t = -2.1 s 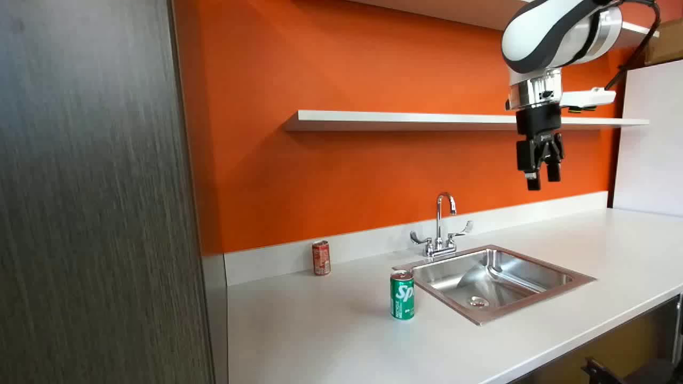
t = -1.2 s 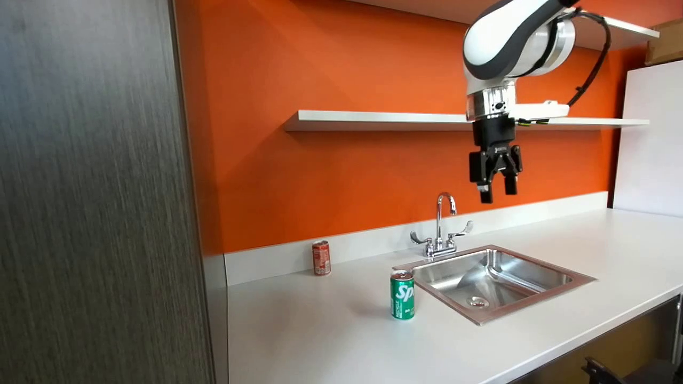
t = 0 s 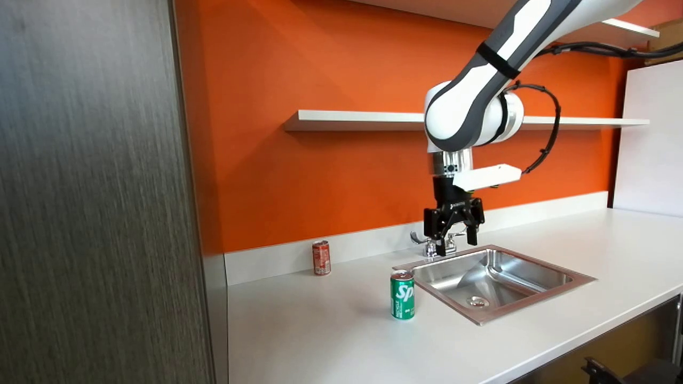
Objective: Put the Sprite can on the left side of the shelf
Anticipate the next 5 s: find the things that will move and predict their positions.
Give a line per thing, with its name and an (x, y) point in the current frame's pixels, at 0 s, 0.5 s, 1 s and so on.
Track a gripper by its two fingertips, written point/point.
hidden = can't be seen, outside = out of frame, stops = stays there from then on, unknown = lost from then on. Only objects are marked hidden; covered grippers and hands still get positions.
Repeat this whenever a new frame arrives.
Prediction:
gripper: (470, 243)/(444, 254) (459, 264)/(433, 276) (453, 283)/(427, 297) (449, 294)/(423, 309) (441, 296)/(416, 310) (432, 293)/(407, 306) (427, 291)/(401, 302) (422, 285)/(395, 295) (420, 283)/(393, 293) stops

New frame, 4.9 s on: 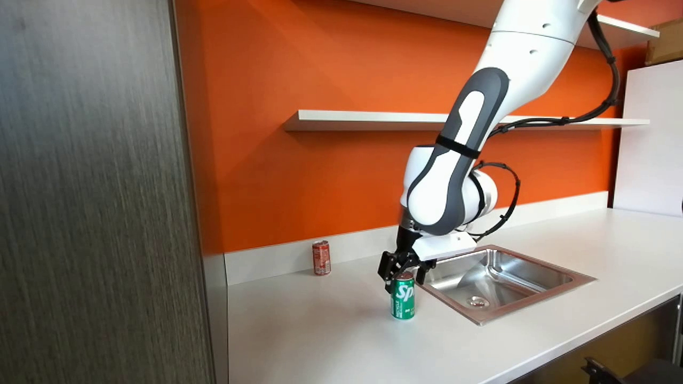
green Sprite can: (402, 295) (400, 295) (403, 291) (408, 274) (412, 256) (420, 220) (425, 168) (416, 112) (406, 86) (395, 65) (382, 69)
gripper: (417, 282)/(390, 291) (408, 287)/(391, 293) (411, 284)/(394, 290) (413, 267)/(395, 273) (420, 247)/(402, 254) (428, 215)/(409, 220) (436, 161)/(416, 164) (426, 105)/(405, 107) (425, 61)/(404, 60) (406, 54)/(386, 54) (391, 62)/(372, 64)

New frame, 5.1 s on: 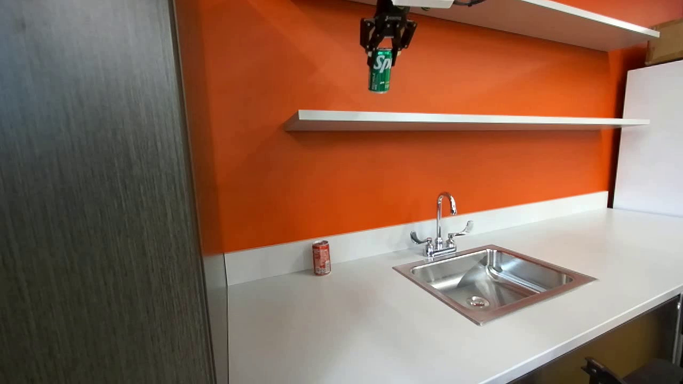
green Sprite can: (380, 70) (374, 80) (370, 83) (364, 87) (362, 92) stops
gripper: (390, 64)/(371, 66) (383, 74)/(365, 76) (378, 76)/(361, 78) (372, 82)/(355, 85) (369, 87)/(352, 89) (370, 89)/(353, 91) (375, 89)/(353, 92) (377, 87)/(352, 91) (377, 84)/(351, 87) (380, 78)/(354, 81) (388, 73)/(361, 77)

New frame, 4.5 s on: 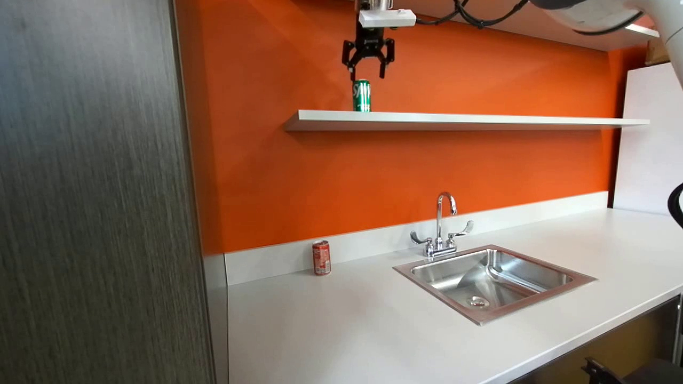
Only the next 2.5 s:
gripper: (380, 78)/(354, 81) (389, 73)/(362, 77) (408, 79)/(380, 83) (438, 106)/(409, 112) (454, 150)/(426, 158) (463, 181)/(436, 190)

